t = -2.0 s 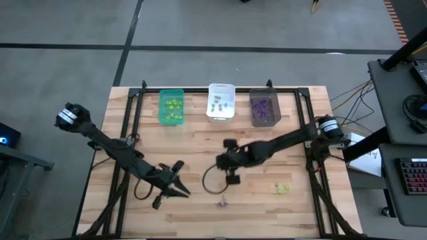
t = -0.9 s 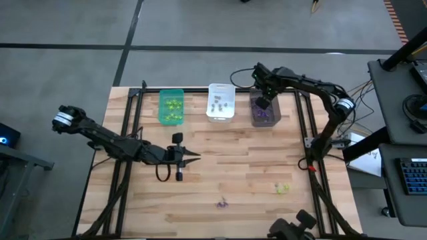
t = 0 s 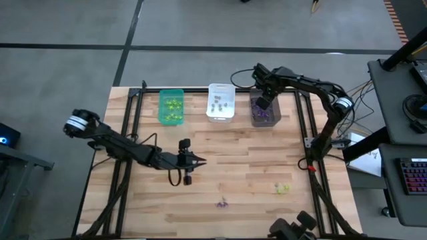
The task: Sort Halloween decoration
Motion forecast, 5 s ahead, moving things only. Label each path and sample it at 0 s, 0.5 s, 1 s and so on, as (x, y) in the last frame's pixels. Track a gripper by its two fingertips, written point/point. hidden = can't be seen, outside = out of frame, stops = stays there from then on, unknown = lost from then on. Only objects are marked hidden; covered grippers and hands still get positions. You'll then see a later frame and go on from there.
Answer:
robot's left gripper: (206, 160)/(206, 162) (212, 162)/(212, 164) (216, 180)/(216, 182) (220, 190)/(218, 195) (224, 191)/(221, 197) (225, 193)/(221, 199) stops
robot's right gripper: (269, 96)/(270, 94) (264, 100)/(266, 98) (254, 124)/(255, 121) (245, 159)/(245, 156) (245, 178)/(244, 175) stops

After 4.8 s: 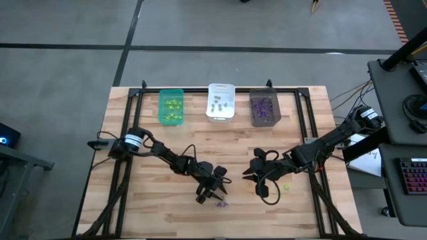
grey toy spider: (223, 199) (223, 199) (224, 198) (226, 195) (226, 189) (226, 183) (226, 178) hidden hidden hidden hidden
robot's left gripper: (227, 195)/(223, 200) (227, 194)/(223, 200) (227, 194)/(223, 199) (226, 195)/(224, 198) (226, 196)/(225, 197) (227, 193)/(227, 193) (226, 170)/(226, 170) (220, 119)/(220, 119) (219, 105)/(219, 105) stops

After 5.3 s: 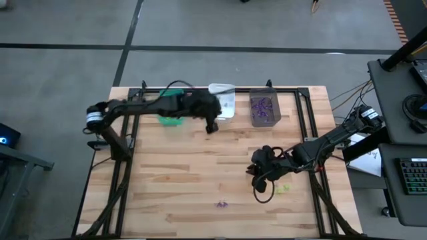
robot's left gripper: (221, 112)/(221, 112) (215, 138)/(215, 138) (211, 142)/(211, 142) stops
robot's right gripper: (247, 172)/(248, 169) (253, 179)/(254, 178) (274, 184)/(276, 182) (287, 184)/(289, 182) (286, 187)/(290, 184) (285, 188)/(291, 184) (285, 188)/(290, 184) (285, 188)/(290, 184) stops

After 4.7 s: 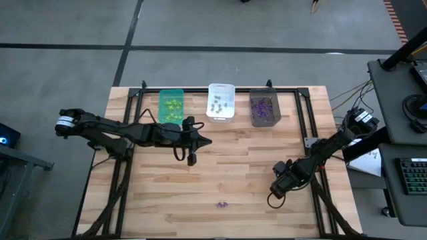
robot's left gripper: (212, 142)/(212, 142) (214, 141)/(214, 141) (213, 142)/(213, 142) (214, 146)/(214, 146) (214, 147)/(214, 147) (223, 160)/(223, 160) (233, 163)/(233, 163) (233, 165)/(233, 165) (238, 171)/(238, 171) (242, 172)/(242, 172) (243, 172)/(243, 172)
robot's right gripper: (286, 186)/(286, 186) (289, 182)/(289, 182) (288, 181)/(288, 181) (289, 180)/(289, 180) (274, 169)/(274, 169) (274, 165)/(274, 165) (281, 168)/(281, 168) (266, 171)/(266, 171) (266, 174)/(266, 174) (263, 173)/(263, 173) (266, 178)/(266, 177)

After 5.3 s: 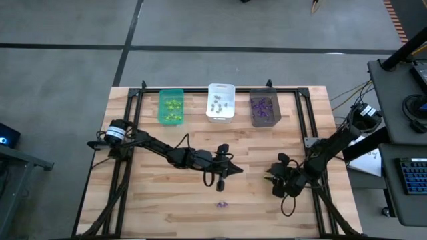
green toy spider: (266, 176) (266, 176) (265, 176) (256, 170) (238, 155) (209, 127) (185, 108) (176, 109) stops
robot's left gripper: (243, 171)/(243, 171) (243, 171)/(243, 171) (243, 171)/(243, 171) (235, 165)/(235, 165) (214, 159)/(214, 159) (193, 155)/(193, 155) (177, 147)/(177, 147) (175, 143)/(175, 143) (175, 141)/(175, 141) (177, 143)/(177, 143) (184, 150)/(184, 150)
robot's right gripper: (265, 178)/(266, 173) (265, 179)/(267, 172) (265, 179)/(265, 176) (262, 176)/(262, 176) (239, 155)/(239, 155) (211, 126)/(211, 126) (187, 107)/(187, 107) (177, 107)/(177, 107) (177, 109)/(178, 106) (186, 113)/(187, 110) (211, 132)/(211, 131)

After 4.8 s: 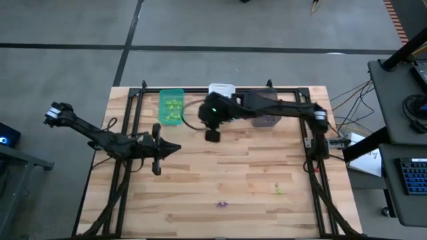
purple toy spider: (220, 205) (220, 205) (220, 205) (220, 205) (220, 205) (220, 205) (220, 204) (220, 203) (221, 200) (223, 196) (232, 174)
robot's left gripper: (181, 147)/(181, 147) (189, 156)/(189, 156) (200, 175)/(200, 175) (212, 188)/(212, 188) (217, 200)/(216, 205) (219, 202)/(217, 210) (220, 198)/(219, 206) (220, 199)/(220, 202) (220, 198)/(220, 198) (222, 196)/(222, 196) (230, 175)/(230, 175)
robot's right gripper: (201, 121)/(202, 119) (227, 153)/(227, 152) (249, 184)/(249, 183) (253, 203)/(253, 202) (259, 210)/(259, 209) (259, 210)/(259, 209) (259, 210)/(258, 209) (258, 210)/(258, 208) (258, 208)/(258, 207) (258, 206)/(258, 205) (254, 199)/(254, 198)

